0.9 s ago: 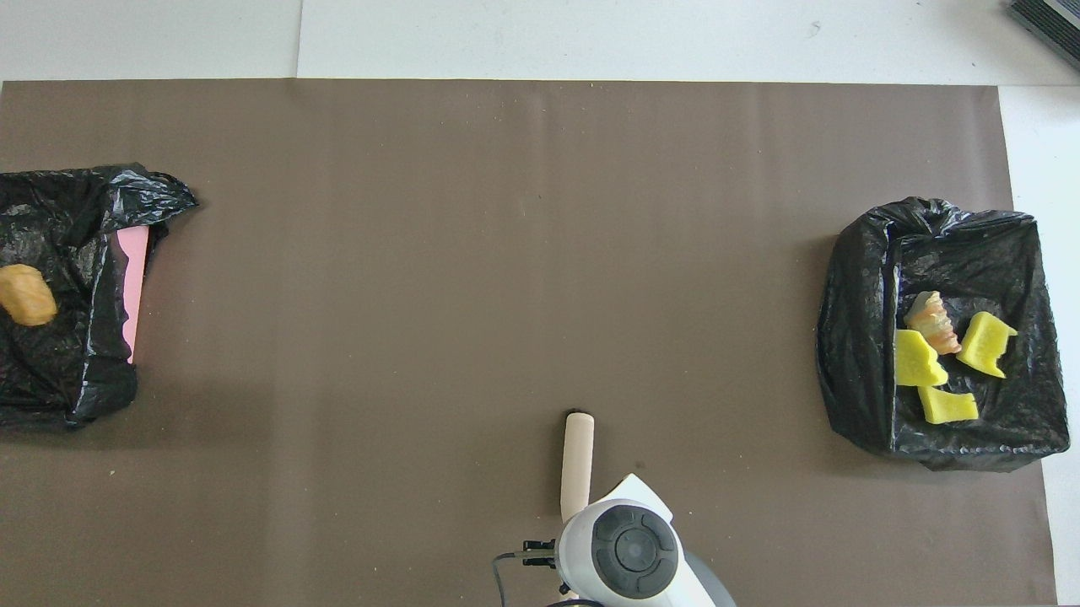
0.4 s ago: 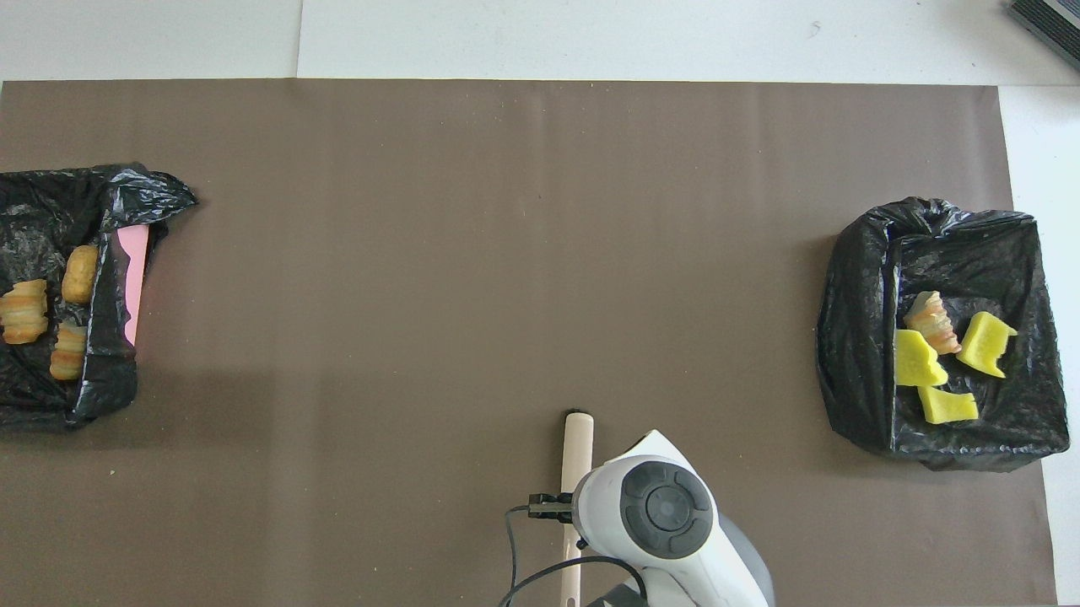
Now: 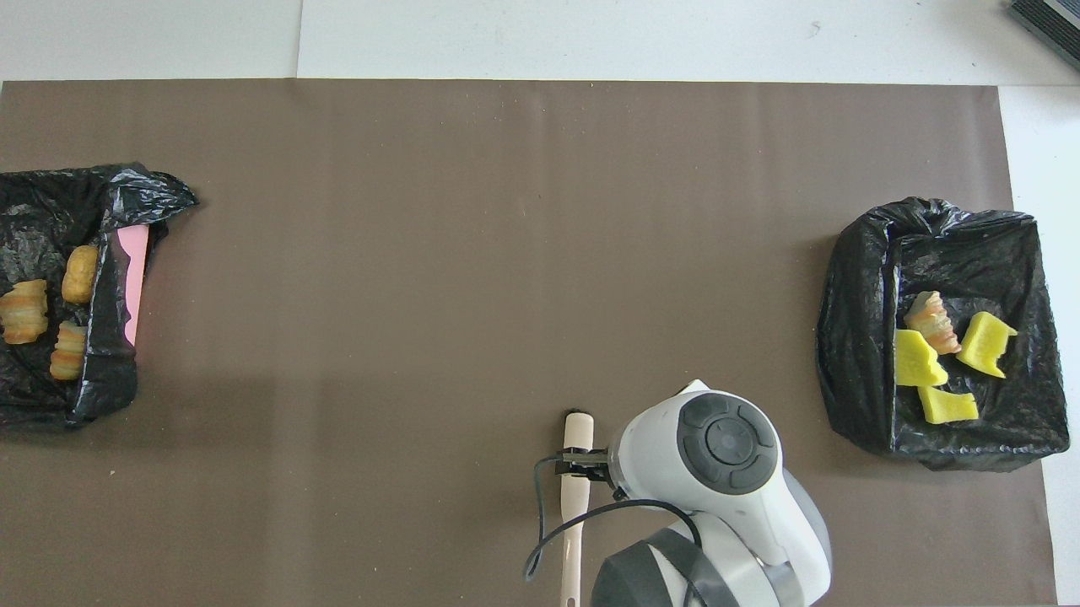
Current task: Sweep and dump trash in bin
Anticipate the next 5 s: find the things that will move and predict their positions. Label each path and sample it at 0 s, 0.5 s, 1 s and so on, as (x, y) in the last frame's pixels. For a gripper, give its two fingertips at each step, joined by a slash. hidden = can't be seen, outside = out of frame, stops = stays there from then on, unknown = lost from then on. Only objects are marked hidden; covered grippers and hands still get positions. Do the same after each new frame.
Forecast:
beige dustpan: hidden (101, 287) (295, 263) (435, 246) (531, 233) (572, 241) (587, 263) stops
robot's left gripper: outside (5, 350)/outside (261, 331)/(239, 320) (457, 310)/(434, 307) (544, 289)/(522, 289) (594, 302)/(572, 303) (607, 314)/(566, 315) (566, 282)/(497, 285) (373, 297)/(292, 292) (176, 315)/(77, 308) (35, 311)/outside
robot's right gripper: (649, 471)/(580, 464) (689, 421)/(613, 410) (806, 351)/(717, 334) (921, 331)/(818, 313) outside/(1037, 312) outside/(1014, 327) (1065, 326)/(971, 312) (1062, 325)/(968, 311) (1066, 326)/(973, 311) (1040, 321)/(943, 315) (1049, 321)/(954, 314)

